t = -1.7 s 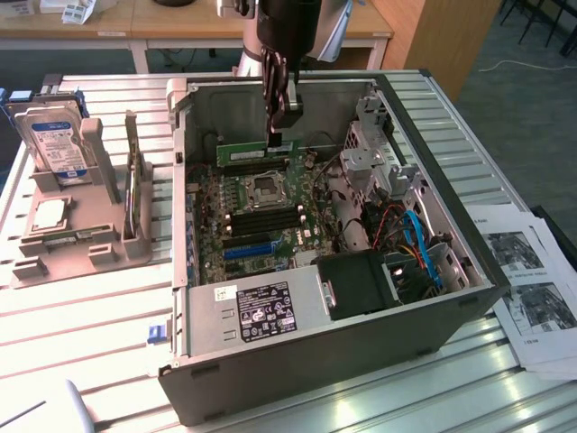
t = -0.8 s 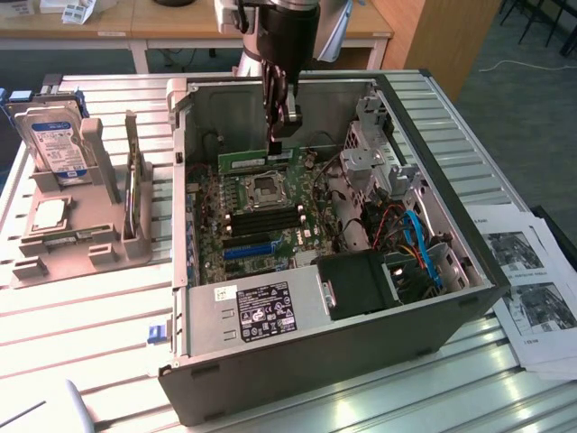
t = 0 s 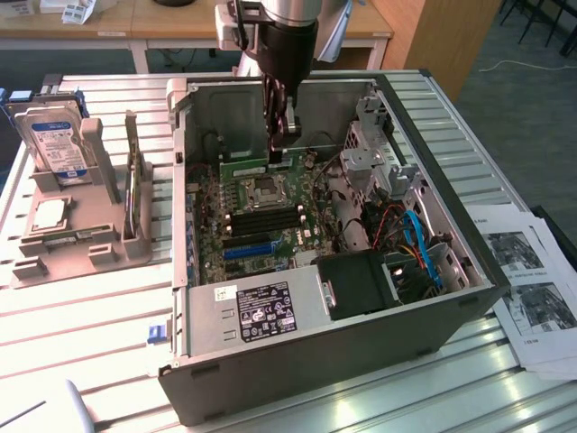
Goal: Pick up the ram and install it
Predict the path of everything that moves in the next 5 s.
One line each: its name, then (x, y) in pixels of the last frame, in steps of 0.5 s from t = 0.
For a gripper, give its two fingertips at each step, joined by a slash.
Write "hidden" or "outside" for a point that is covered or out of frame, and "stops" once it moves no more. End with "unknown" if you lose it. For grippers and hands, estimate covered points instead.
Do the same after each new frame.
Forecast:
green RAM stick: (257, 169) (257, 172) (257, 176) (258, 179) (258, 183) (258, 185) (258, 186) (259, 187) (259, 189) stops
black robot gripper: (276, 163)/(275, 160) (276, 167)/(275, 163) (276, 170)/(275, 166) (276, 173)/(275, 170) (276, 176)/(275, 173) (276, 179)/(275, 175) (276, 180)/(275, 177) (276, 182)/(275, 178) (276, 184)/(275, 180) stops

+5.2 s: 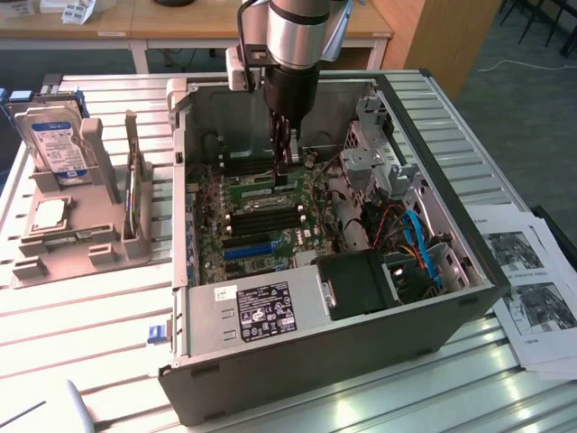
green RAM stick: (264, 191) (264, 192) (264, 194) (264, 198) (264, 199) (265, 200) (265, 202) (265, 202) (265, 204) (265, 207) (265, 209)
black robot gripper: (281, 186)/(280, 182) (281, 186)/(280, 183) (281, 189)/(280, 185) (280, 192)/(279, 189) (281, 193)/(280, 190) (281, 195)/(280, 191) (281, 196)/(280, 193) (281, 197)/(280, 194) (281, 200)/(280, 196) stops

